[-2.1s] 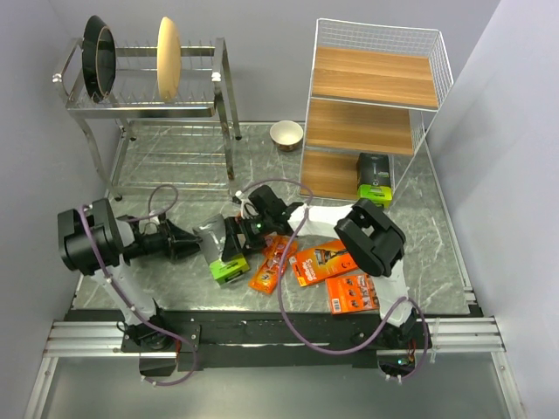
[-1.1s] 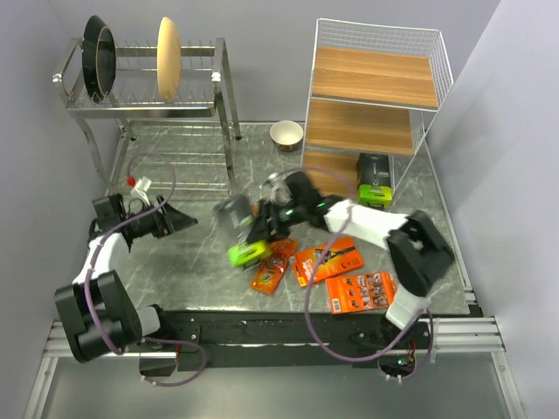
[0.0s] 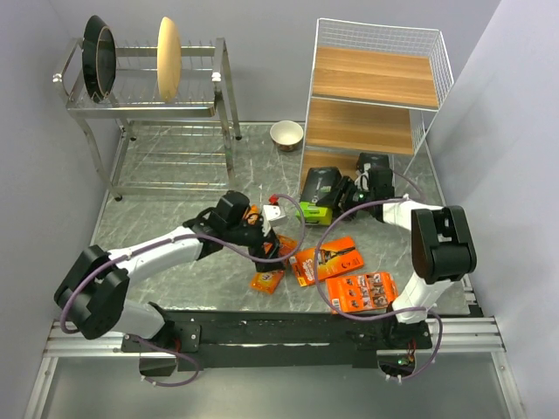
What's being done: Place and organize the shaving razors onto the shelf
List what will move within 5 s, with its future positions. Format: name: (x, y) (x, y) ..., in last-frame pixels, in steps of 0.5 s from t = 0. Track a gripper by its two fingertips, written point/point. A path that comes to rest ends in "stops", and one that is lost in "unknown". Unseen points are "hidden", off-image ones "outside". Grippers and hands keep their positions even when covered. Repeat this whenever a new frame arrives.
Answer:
black and green razor box: (320, 196) (320, 185) (321, 193) (320, 192) (319, 191) (318, 181) (317, 173) stops
robot's left gripper: (279, 243)/(286, 267) (298, 229)/(305, 248) (299, 227)/(305, 246) (273, 215)/(282, 236) (236, 194)/(252, 211) (233, 199)/(250, 214) (233, 199)/(251, 215) (235, 203)/(254, 218) (256, 223)/(272, 241) (245, 207)/(264, 224) (230, 209)/(249, 223)
robot's right gripper: (318, 203)/(325, 211) (317, 188)/(333, 200) (325, 202)/(344, 210) (321, 222)/(324, 221) (323, 226)/(323, 226) (323, 205)/(323, 205) (322, 195)/(322, 195) (323, 201)/(328, 196) (335, 253)/(350, 231) (312, 234)/(323, 214) (288, 236)/(292, 221)

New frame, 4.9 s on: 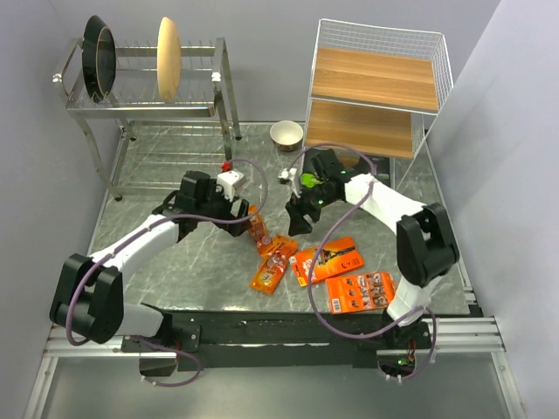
orange Gillette razor box: (327, 261) (327, 261) (327, 261) (327, 261) (327, 261) (328, 261) (327, 253) (321, 230) (328, 230) (337, 236) (338, 238)
robot's left gripper: (231, 209)/(251, 224) (231, 209)/(249, 224) (290, 214)/(297, 236) (281, 271)/(291, 279) (295, 267)/(308, 261) (293, 267)/(299, 262) (300, 265)/(300, 265) (296, 227)/(296, 227) (312, 244)/(312, 244) (316, 247)/(316, 247) (320, 250)/(320, 250)
robot's right gripper: (289, 235)/(293, 219) (295, 247)/(298, 233) (338, 248)/(346, 231) (340, 262)/(349, 246) (340, 258)/(350, 242) (339, 257)/(350, 243) (341, 251)/(355, 239) (337, 230)/(354, 238) (330, 243)/(338, 261) (334, 245)/(339, 257) (335, 242)/(341, 259)

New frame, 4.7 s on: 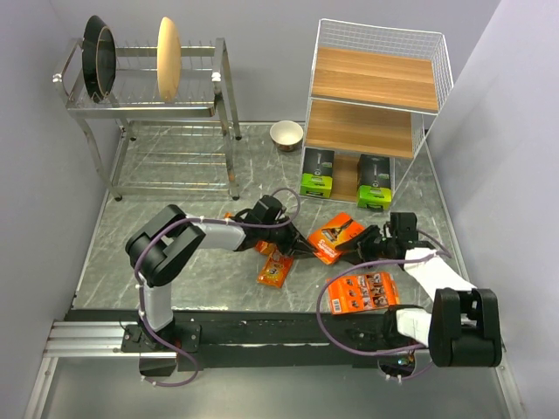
orange Gillette razor box: (337, 237) (340, 238) (344, 235) (339, 207) (334, 197) (356, 162) (375, 147) (383, 144) (386, 143) (390, 139) (389, 134)
robot's left gripper: (317, 251)/(317, 251) (323, 249)/(323, 249) (325, 249)/(325, 249) (301, 241)/(310, 231) (289, 243)/(297, 244) (285, 240)/(292, 247) (313, 241)/(315, 245) (332, 222)/(332, 222) (367, 186)/(367, 186) (390, 174)/(390, 174) (397, 173)/(397, 173)
robot's right gripper: (336, 247)/(339, 255) (336, 243)/(342, 259) (336, 245)/(339, 255) (339, 225)/(343, 230) (339, 222)/(342, 225) (358, 180)/(359, 184) (376, 161)/(377, 166) (382, 153)/(384, 164) (389, 152)/(390, 163) (394, 151)/(395, 166) (397, 156)/(399, 169)

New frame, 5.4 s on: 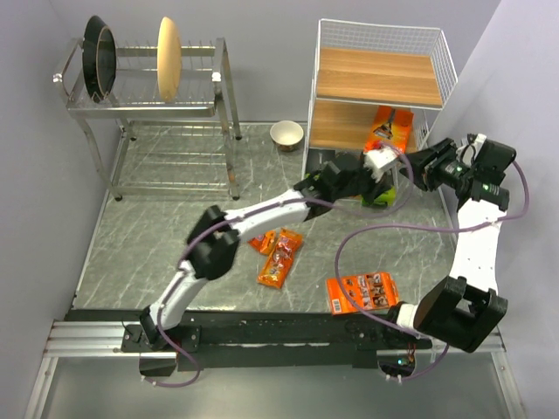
orange razor box with barcode: (362, 292) (362, 292) (362, 292) (362, 292) (362, 292) (362, 292) (362, 292) (362, 292) (365, 292) (372, 286) (361, 290)
robot's left gripper: (391, 185)/(391, 185) (318, 221)/(319, 223) (312, 234)/(312, 235) (313, 234)/(313, 235) (315, 237)/(315, 237) (316, 235)/(318, 239) (321, 256)/(329, 282) (333, 279)/(338, 308) (336, 284)/(342, 314) (352, 275)/(359, 305) (321, 280)/(322, 292)
robot's right gripper: (398, 157)/(400, 168) (393, 160)/(394, 167) (394, 153)/(394, 153) (403, 149)/(403, 149) (405, 152)/(405, 152) (416, 147)/(415, 158) (415, 189)/(419, 205) (418, 199)/(432, 214) (418, 202)/(438, 212) (423, 199)/(444, 203) (414, 216)/(436, 207)

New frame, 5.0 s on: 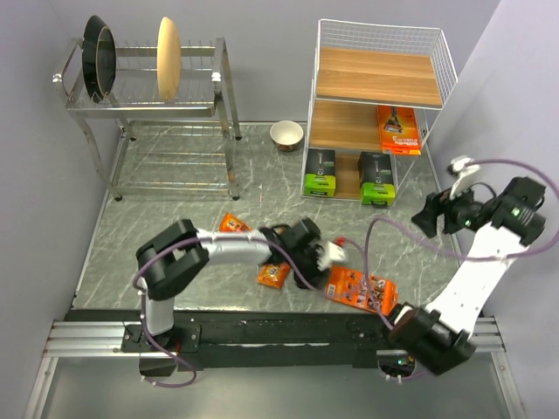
orange razor box with barcode: (361, 290) (361, 290) (361, 290) (361, 290) (360, 291) (358, 292) (353, 294) (348, 296) (348, 296) (346, 298) (343, 283)
robot's left gripper: (317, 280)/(318, 290) (293, 259)/(298, 279) (313, 264)/(329, 270) (335, 265)/(349, 265) (335, 269)/(342, 271) (341, 272)/(341, 272) (325, 278)/(325, 278) (302, 268)/(309, 276) (314, 286)/(314, 288) (315, 292)/(316, 294) (315, 291)/(316, 293)
robot's right gripper: (412, 218)/(434, 207) (379, 278)/(384, 248) (379, 293)/(377, 265) (379, 293)/(380, 278) (378, 293)/(381, 278) (378, 293)/(383, 279) (375, 251)/(386, 234) (381, 274)/(385, 256) (382, 283)/(377, 266) (378, 295)/(373, 284) (377, 289)/(377, 289)

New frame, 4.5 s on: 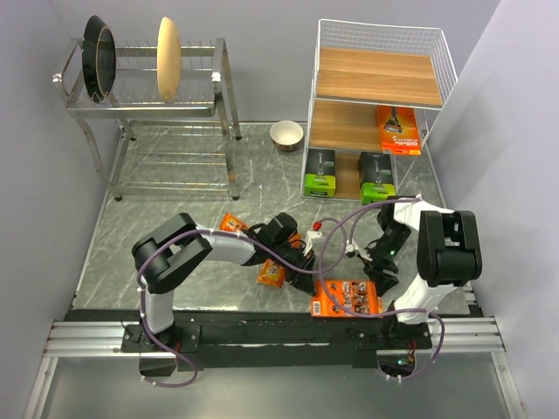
orange razor box with barcode: (346, 298) (343, 283) (339, 267) (336, 255) (336, 255) (336, 255) (336, 255) (337, 257) (336, 261) (334, 248) (333, 234)
robot's left gripper: (315, 292)/(316, 294) (315, 291)/(316, 293) (307, 256)/(312, 262) (298, 249)/(307, 253) (310, 264)/(318, 269) (313, 265)/(320, 270) (313, 265)/(319, 270) (313, 265)/(319, 270) (313, 264)/(319, 269) (290, 234)/(301, 239) (285, 261)/(298, 264)
robot's right gripper: (378, 295)/(373, 284) (377, 289)/(377, 289) (367, 234)/(367, 234) (361, 246)/(363, 235) (359, 247)/(358, 231) (363, 247)/(361, 233) (363, 246)/(360, 234) (364, 253)/(361, 244) (365, 253)/(365, 253) (366, 239)/(366, 239) (364, 234)/(364, 234)

